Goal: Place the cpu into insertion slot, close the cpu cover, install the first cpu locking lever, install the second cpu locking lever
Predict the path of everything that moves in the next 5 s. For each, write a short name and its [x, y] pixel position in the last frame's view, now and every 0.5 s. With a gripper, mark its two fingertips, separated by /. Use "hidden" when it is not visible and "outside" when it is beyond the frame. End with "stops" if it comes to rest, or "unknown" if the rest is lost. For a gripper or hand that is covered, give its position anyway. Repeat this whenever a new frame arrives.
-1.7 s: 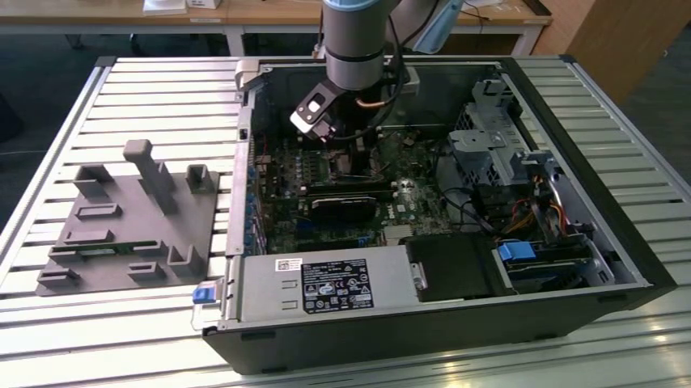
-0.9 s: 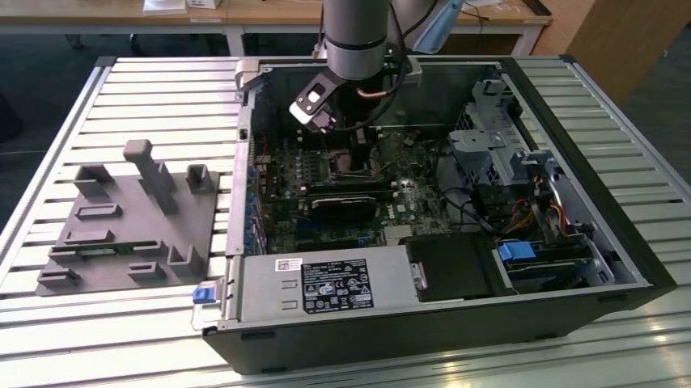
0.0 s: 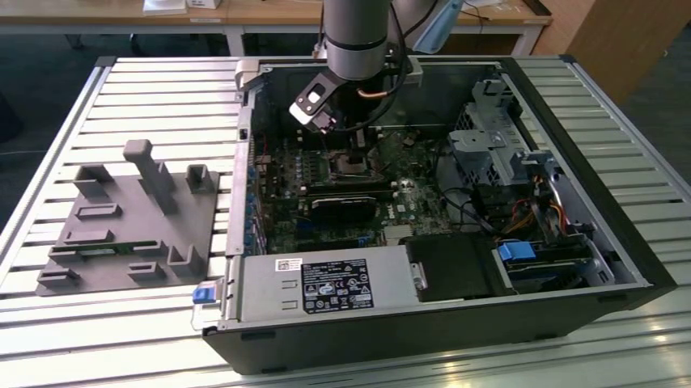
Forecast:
gripper: [355, 170]/[354, 162] [354, 166]/[354, 165] [354, 166]/[354, 166] [354, 166]/[354, 165] [354, 165]/[354, 165] [354, 165]/[354, 165] [354, 165]/[354, 164] [354, 164]/[354, 164] [355, 163]/[355, 162] [355, 159]/[355, 159] [356, 151]/[356, 151]

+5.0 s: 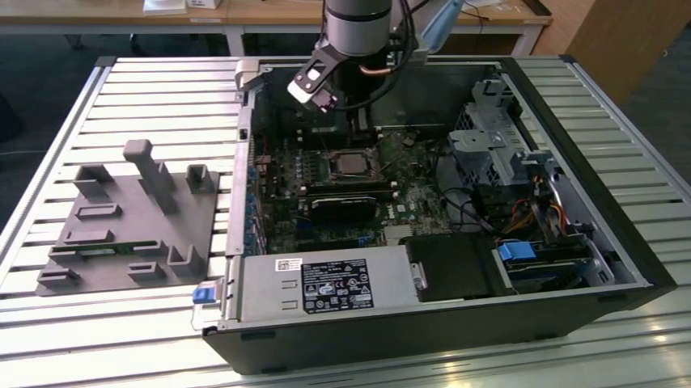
gripper: [356, 151]/[356, 151] [357, 145]/[357, 145] [357, 146]/[357, 146] [360, 146]/[360, 145] [365, 145]/[365, 145] [369, 145]/[369, 144] [374, 144]/[374, 144] [380, 143]/[380, 143] [383, 143]/[383, 142] [386, 143]/[386, 143] [391, 144]/[391, 143]

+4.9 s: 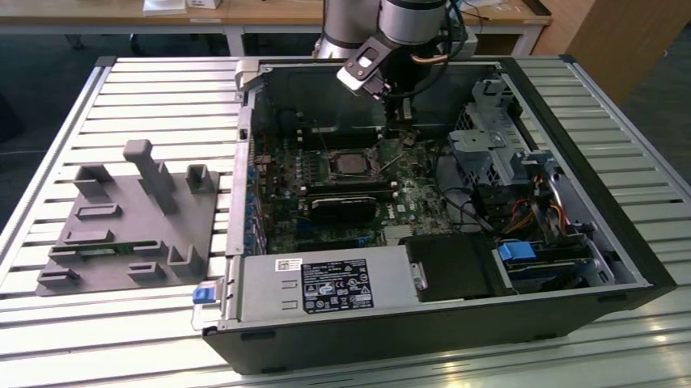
metal CPU cover frame: [388, 152] [388, 152] [388, 152] [388, 152] [388, 152] [388, 152] [388, 152] [387, 152] [385, 150] [380, 151] [373, 154]
gripper: [390, 143]/[390, 143] [394, 144]/[394, 143] [401, 143]/[401, 143] [405, 143]/[405, 143] [408, 143]/[408, 143] [410, 143]/[410, 143] [410, 146]/[410, 146] [409, 148]/[408, 147] [404, 148]/[404, 148] [398, 149]/[397, 149] [391, 149]/[391, 149]

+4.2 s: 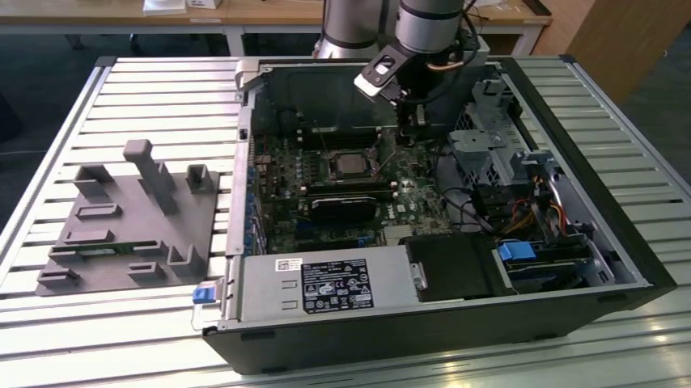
metal CPU cover frame: [384, 150] [377, 153] [370, 155] [362, 158] [355, 161] stops
gripper: [401, 148]/[401, 148] [395, 149]/[395, 149] [389, 150]/[388, 149] [383, 150]/[383, 150] [379, 151]/[379, 151] [377, 154]/[377, 154] [371, 156]/[371, 156] [363, 157]/[363, 157] [360, 161]/[360, 160] [356, 163]/[356, 162] [349, 163]/[349, 163]

